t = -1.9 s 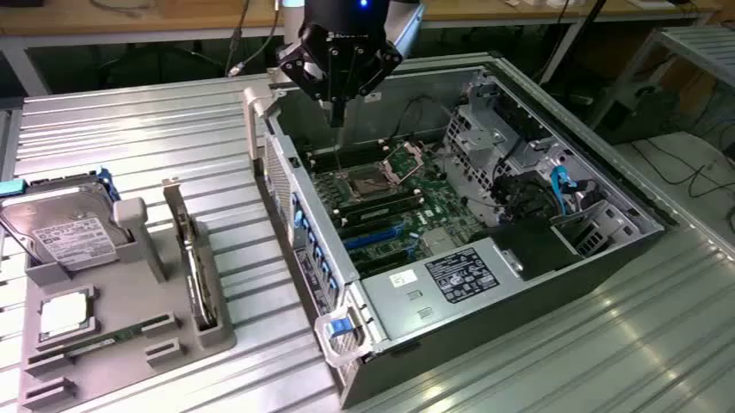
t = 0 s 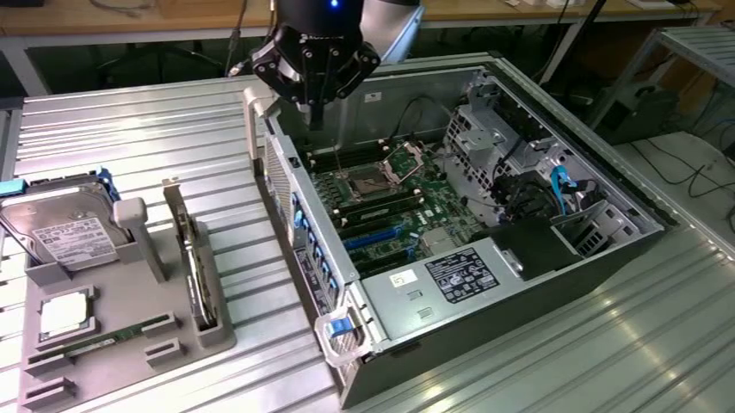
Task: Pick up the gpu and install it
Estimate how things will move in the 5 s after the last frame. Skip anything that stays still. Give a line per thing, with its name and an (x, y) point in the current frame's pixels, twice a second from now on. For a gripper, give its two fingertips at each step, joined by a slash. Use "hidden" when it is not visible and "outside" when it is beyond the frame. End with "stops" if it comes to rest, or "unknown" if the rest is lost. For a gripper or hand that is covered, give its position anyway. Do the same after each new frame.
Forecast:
gripper: (315, 125)/(314, 125) (310, 125)/(309, 125) (307, 126)/(307, 126) (305, 126)/(305, 126) (303, 126)/(303, 127) (301, 127)/(301, 127) (299, 127)/(298, 127) (296, 128)/(295, 128) (291, 129)/(290, 129) (285, 129)/(285, 130) (276, 131)/(276, 131)

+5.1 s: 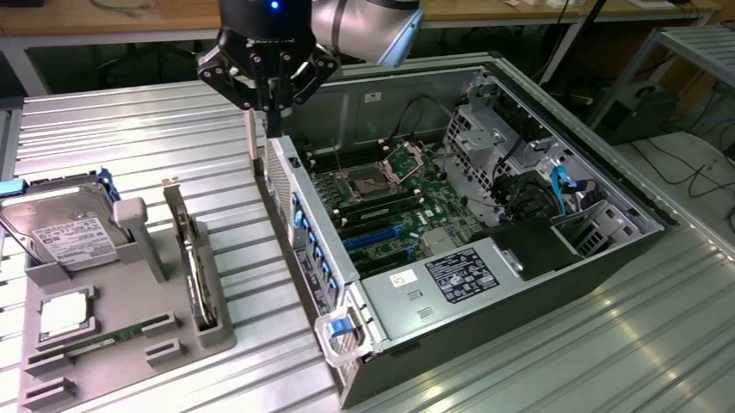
gripper: (273, 132)/(273, 132) (258, 134)/(257, 134) (246, 137)/(245, 137) (241, 139)/(240, 139) (234, 140)/(234, 140) (226, 143)/(225, 143) (219, 145)/(219, 145) (210, 149)/(210, 149) (202, 153)/(202, 153) (195, 156)/(194, 156) (184, 161)/(184, 161)

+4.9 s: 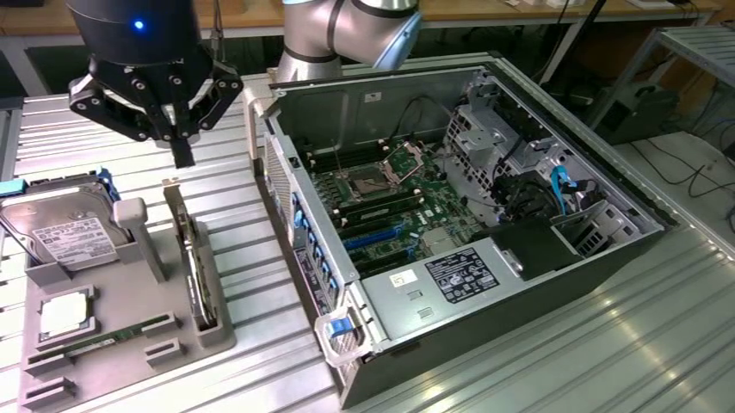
gripper: (187, 159)/(187, 160) (176, 164)/(175, 164) (165, 167)/(164, 168) (164, 168)/(163, 168) (164, 168)/(163, 168) (185, 162)/(140, 172) (197, 160)/(126, 176) (199, 171)/(129, 188) (201, 179)/(133, 195) (205, 194)/(137, 210) (207, 202)/(141, 219)

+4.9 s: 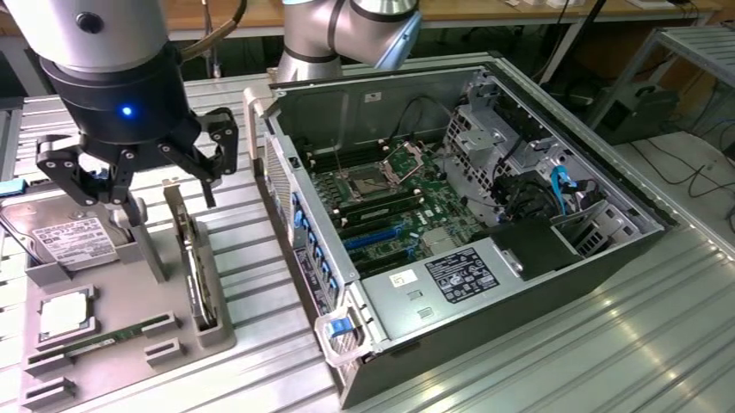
gripper: (207, 200)/(140, 217) (208, 206)/(142, 222) (210, 211)/(145, 228) (211, 217)/(148, 234) (212, 222)/(151, 239) (214, 227)/(153, 243) (215, 230)/(155, 247) (215, 233)/(156, 250) (216, 237)/(158, 254) (217, 242)/(160, 259) (216, 244)/(159, 262)

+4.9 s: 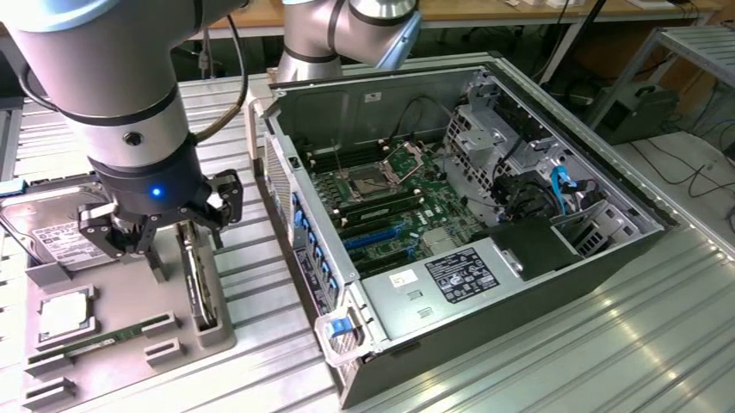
gripper: (216, 243)/(159, 261) (217, 247)/(161, 265) (218, 252)/(163, 270) (219, 255)/(165, 274) (218, 255)/(165, 274) (219, 257)/(166, 275) (220, 261)/(167, 279) (221, 264)/(168, 281) stops

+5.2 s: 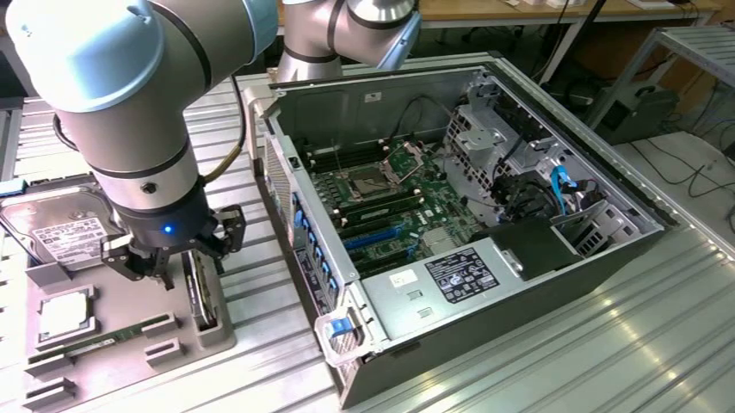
gripper: (218, 269)/(173, 282) (215, 270)/(177, 282) (212, 272)/(181, 281) (208, 273)/(186, 280) (205, 275)/(189, 279) (205, 275)/(189, 280) (205, 275)/(189, 279) (205, 275)/(189, 279) (205, 275)/(189, 279) (204, 272)/(188, 277) (203, 268)/(187, 273)

